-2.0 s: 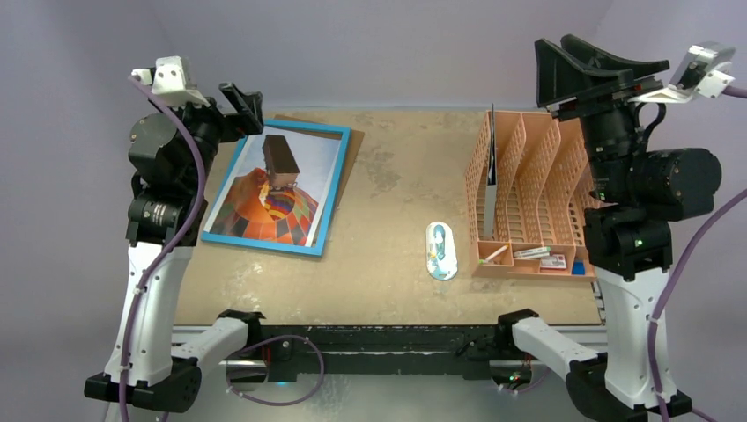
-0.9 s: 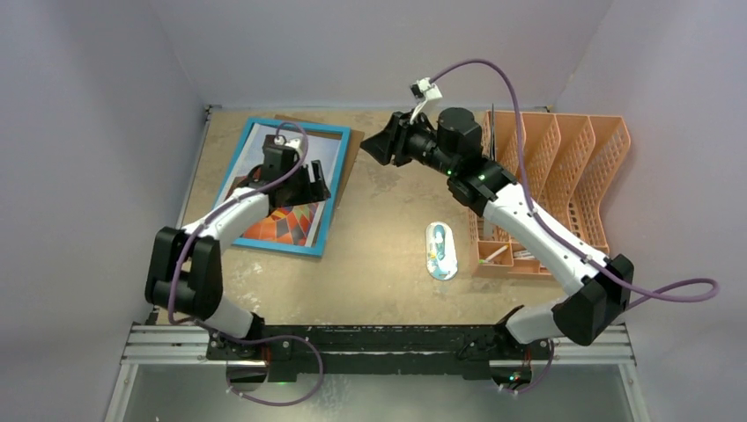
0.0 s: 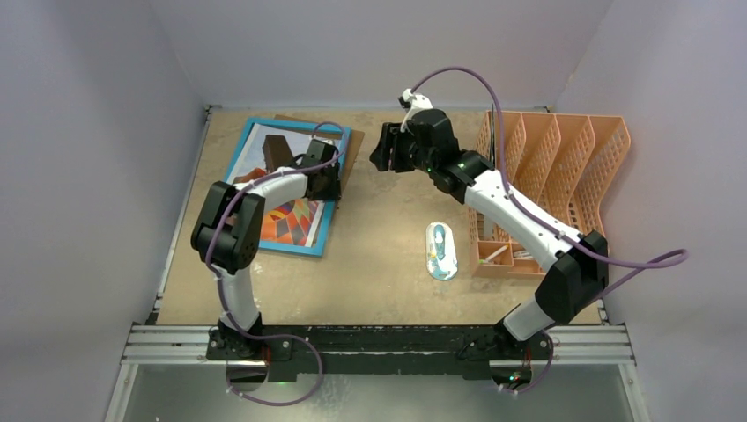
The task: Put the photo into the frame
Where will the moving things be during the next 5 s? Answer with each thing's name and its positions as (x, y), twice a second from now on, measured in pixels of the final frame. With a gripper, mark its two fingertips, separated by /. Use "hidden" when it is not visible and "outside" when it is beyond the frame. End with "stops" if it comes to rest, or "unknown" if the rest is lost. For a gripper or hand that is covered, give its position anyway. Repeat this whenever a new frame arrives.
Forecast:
blue wooden picture frame: (281, 184) (283, 184) (265, 174) (257, 170) (271, 159) (279, 158) (283, 159) (288, 157) (308, 151) (331, 154) (352, 162)
robot's left gripper: (325, 198)/(338, 197) (330, 196)/(337, 196) (315, 167)/(323, 167) (295, 152)/(303, 152) (307, 134)/(315, 134) (310, 128)/(318, 127) (311, 133)/(319, 132) (311, 131)/(318, 130) (299, 125)/(323, 120) (286, 106)/(317, 101) (271, 120)/(304, 113)
robot's right gripper: (372, 157)/(389, 155) (371, 156)/(388, 156) (350, 154)/(369, 154) (331, 163)/(346, 164) (331, 133)/(341, 146) (320, 121)/(328, 138) (325, 112)/(328, 130) (321, 104)/(321, 110) (321, 102)/(321, 104) (326, 102)/(327, 105) (349, 111)/(352, 113)

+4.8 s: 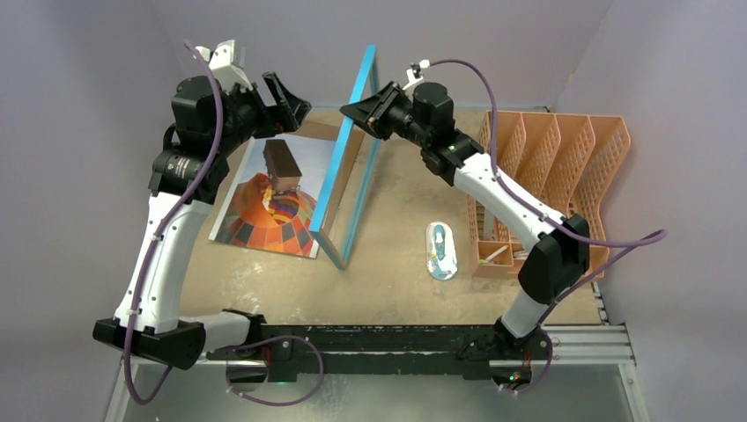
blue wooden picture frame: (348, 160) (359, 166) (371, 172) (396, 184) (405, 192) (390, 200) (384, 208) stops
white oval blister pack: (441, 251) (441, 251) (441, 251) (461, 251) (476, 252) (463, 257) (460, 257) (460, 256) (460, 256) (461, 262) (462, 268)
robot's left gripper: (276, 109)/(308, 104) (267, 145)/(300, 136) (260, 155)/(294, 146) (259, 159)/(292, 151) (258, 161)/(291, 152) (255, 162)/(288, 154) (255, 164)/(289, 156) (277, 174)/(306, 168) (287, 197)/(308, 192) (283, 201)/(301, 195) (282, 201)/(300, 194)
robot's right gripper: (344, 110)/(346, 113) (340, 113)/(343, 116) (333, 113)/(337, 116) (347, 149)/(352, 151) (349, 162)/(354, 164) (331, 175)/(336, 177) (318, 182)/(333, 190) (337, 169)/(357, 175) (390, 218)/(413, 221) (421, 201)/(448, 209) (422, 214)/(451, 221)

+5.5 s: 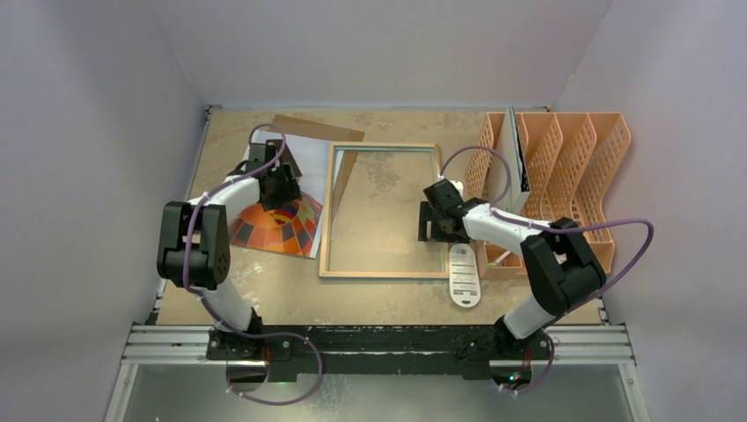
white oval blister pack: (463, 275) (465, 287) (466, 293) (466, 296) stops
robot's left gripper: (281, 204)/(300, 197) (279, 205)/(298, 197) (279, 205)/(298, 197) (278, 203)/(297, 195) (274, 200)/(294, 191) (253, 183)/(272, 173) (235, 171)/(259, 161) (231, 164)/(253, 156) (238, 164)/(252, 157) (244, 156)/(253, 145) (256, 143)/(261, 132)
robot's right gripper: (426, 238)/(453, 239) (427, 251)/(454, 251) (430, 257)/(457, 257) (429, 260)/(453, 261) (417, 235)/(441, 237) (325, 176)/(341, 177) (284, 190)/(299, 190) (294, 194)/(309, 193) (297, 193)/(313, 191) (292, 195)/(307, 190) (291, 195)/(306, 190)

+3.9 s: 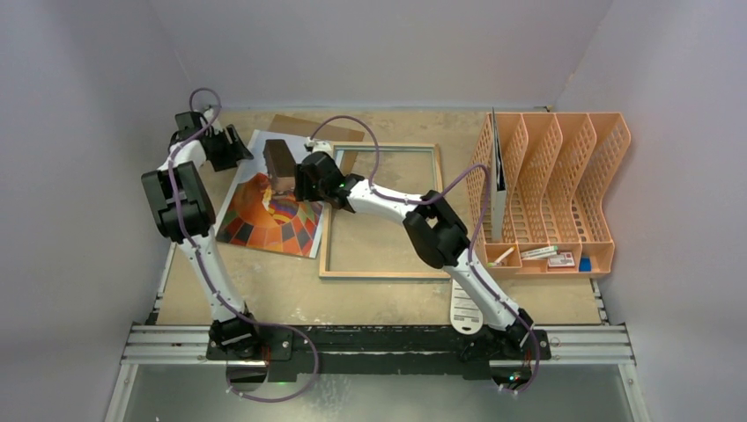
clear plastic sheet: (281, 188) (281, 187) (280, 187) (280, 184) (280, 181) (280, 180) (280, 180) (269, 167) (244, 138) (219, 124) (203, 117)
robot's left gripper: (237, 164)/(252, 157) (243, 158)/(253, 147) (255, 144)/(261, 133) (255, 122)/(256, 114) (261, 116)/(262, 110) (261, 104)/(262, 100) (262, 106)/(262, 105) (251, 86)/(252, 86) (215, 35)/(216, 35) (174, 19)/(176, 18) outside
robot's right gripper: (297, 193)/(313, 191) (292, 194)/(308, 190) (291, 195)/(306, 190) (291, 195)/(306, 190) (291, 195)/(305, 190) (291, 195)/(305, 189) (291, 195)/(305, 189) (286, 192)/(307, 185) (276, 146)/(299, 140) (300, 137)/(323, 135) (315, 91)/(340, 89)

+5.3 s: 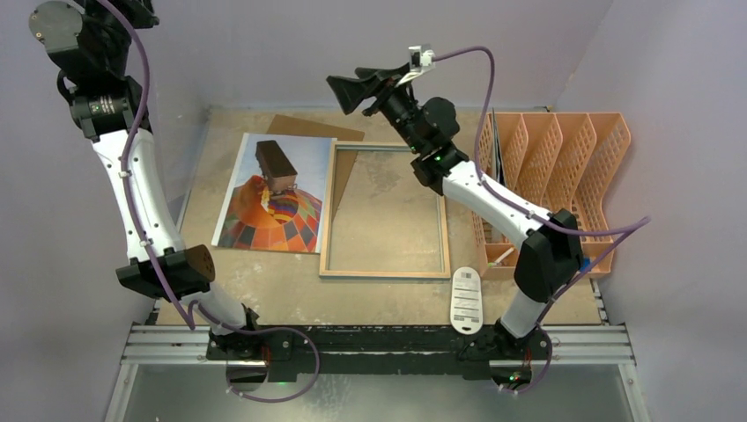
clear plastic sheet: (204, 114) (219, 112) (234, 109) (245, 107) (249, 111) (263, 123) (304, 140) (365, 162) (391, 169) (390, 171) (381, 170)
robot's left gripper: outside outside outside outside outside outside (181, 31)/(200, 13) (212, 111)/(233, 93) (293, 171)/(311, 161) (321, 195)/(336, 190) (326, 196)/(330, 195)
robot's right gripper: (329, 77)/(354, 69) (344, 61)/(366, 45) (357, 55)/(370, 38) (356, 87)/(354, 63) (355, 94)/(350, 78) (347, 93)/(347, 93) (357, 98)/(357, 98) (387, 117)/(387, 117) (415, 117)/(415, 117) stops

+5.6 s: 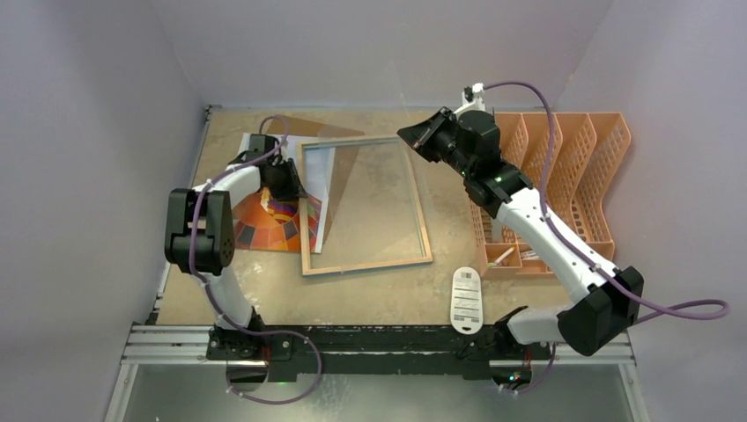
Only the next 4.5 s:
clear plastic sheet: (369, 169) (340, 186) (337, 187) (335, 187) (334, 186) stops
robot's right gripper: (401, 131)/(401, 131) (374, 141)/(374, 141) (371, 142)/(371, 142) (368, 141)/(368, 141) (365, 138)/(365, 138) (363, 140)/(363, 140) (359, 137)/(359, 137) stops

